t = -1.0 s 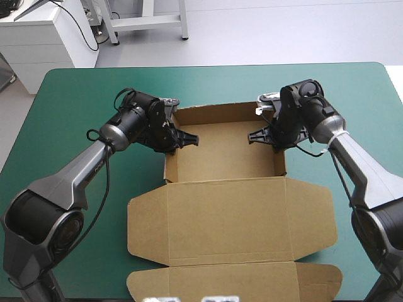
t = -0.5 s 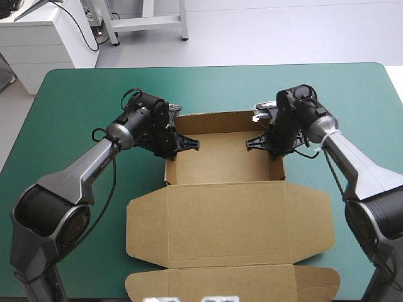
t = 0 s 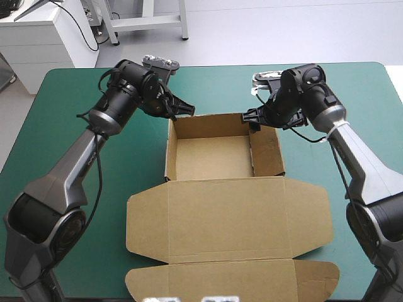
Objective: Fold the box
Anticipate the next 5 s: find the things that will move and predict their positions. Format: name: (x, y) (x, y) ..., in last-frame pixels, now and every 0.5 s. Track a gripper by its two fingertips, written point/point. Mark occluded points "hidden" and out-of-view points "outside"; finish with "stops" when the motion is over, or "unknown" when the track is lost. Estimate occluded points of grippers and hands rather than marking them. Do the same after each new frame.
brown cardboard box: (228, 211) (228, 211) (228, 211) (243, 210) (303, 191) (349, 179) (348, 184) stops
left gripper: (156, 114)/(176, 120) (114, 136)/(133, 153) (92, 193)/(108, 214) (79, 223)/(94, 257) (73, 225)/(88, 261) (68, 226)/(82, 265) (68, 227)/(82, 265) (68, 229)/(82, 267) (68, 232)/(82, 268) (64, 238)/(75, 282) (62, 242)/(71, 290)
right gripper: (254, 131)/(278, 126) (258, 147)/(283, 141) (259, 161)/(284, 157) (279, 155)/(284, 152) outside outside (402, 123)/(402, 130) outside (353, 120)/(368, 107) (344, 165)/(374, 164) (339, 194)/(378, 200)

